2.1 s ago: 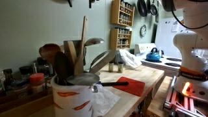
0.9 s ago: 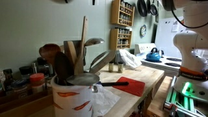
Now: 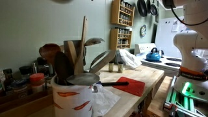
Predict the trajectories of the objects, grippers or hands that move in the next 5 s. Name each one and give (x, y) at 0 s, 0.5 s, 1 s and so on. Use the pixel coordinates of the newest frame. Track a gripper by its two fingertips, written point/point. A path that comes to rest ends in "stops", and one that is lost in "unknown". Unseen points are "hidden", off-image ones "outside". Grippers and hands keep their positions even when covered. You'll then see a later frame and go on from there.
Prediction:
long wooden spatula: (81, 51) (81, 51) (81, 51) (81, 51) (81, 51) (81, 51) (81, 51) (81, 51) (82, 51) (83, 49) (84, 46)
round metal skimmer: (83, 79) (83, 79) (83, 79) (83, 79) (83, 79) (83, 79) (83, 79) (83, 79) (83, 79) (83, 79) (76, 81)
gripper: outside outside outside/(86, 2) (68, 5)/(88, 7) (75, 18)/(92, 18) (77, 19)/(95, 18) (77, 22)/(90, 21) (79, 24)/(91, 23) (86, 24)/(89, 24) (87, 20)/(90, 20) (87, 18)/(90, 18)

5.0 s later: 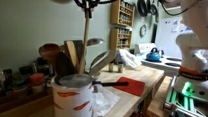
long wooden spatula: (84, 46) (84, 46) (84, 46) (83, 45) (82, 43) (82, 43) (86, 47) (94, 53) stops
round metal skimmer: (76, 81) (75, 81) (75, 81) (76, 81) (76, 82) (75, 82) (73, 82) (71, 82) stops
gripper: (87, 18)/(90, 18) (87, 18)/(89, 18) (86, 17)/(89, 17) (84, 16)/(87, 16) (82, 14)/(85, 14) (83, 14)/(86, 14) (86, 25)/(94, 24) (80, 29)/(99, 25) (79, 9)/(98, 7) (86, 1)/outside (97, 2)/outside

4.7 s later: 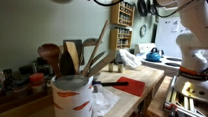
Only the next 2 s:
gripper: (89, 0)/outside (102, 2)/outside (108, 4)/outside (112, 9)/(116, 2) (114, 10)/(118, 3)

